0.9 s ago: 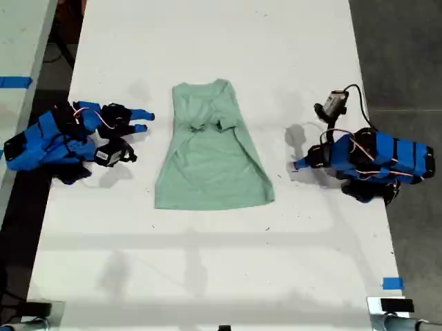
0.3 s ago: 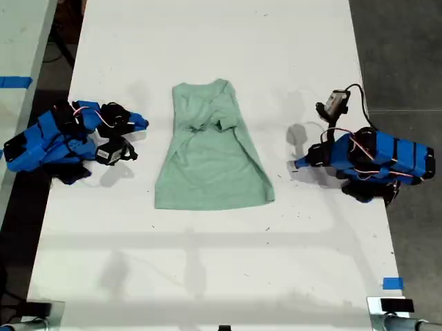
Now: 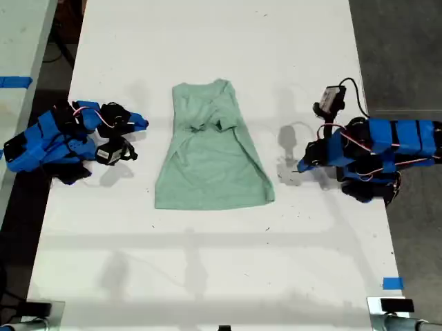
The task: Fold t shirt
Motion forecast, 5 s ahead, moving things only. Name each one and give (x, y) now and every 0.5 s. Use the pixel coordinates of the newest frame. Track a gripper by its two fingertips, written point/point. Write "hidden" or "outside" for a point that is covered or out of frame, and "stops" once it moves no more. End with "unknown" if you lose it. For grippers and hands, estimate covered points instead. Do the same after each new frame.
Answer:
robot's right gripper: (302, 168)/(301, 168) (274, 172)/(261, 173) (271, 176)/(260, 176) (273, 174)/(272, 174) (262, 171)/(260, 171) (240, 179)/(239, 179) (235, 180)/(219, 184) (240, 168)/(225, 170) (295, 166)/(286, 165) (303, 174)/(302, 174) (297, 168)/(296, 168)

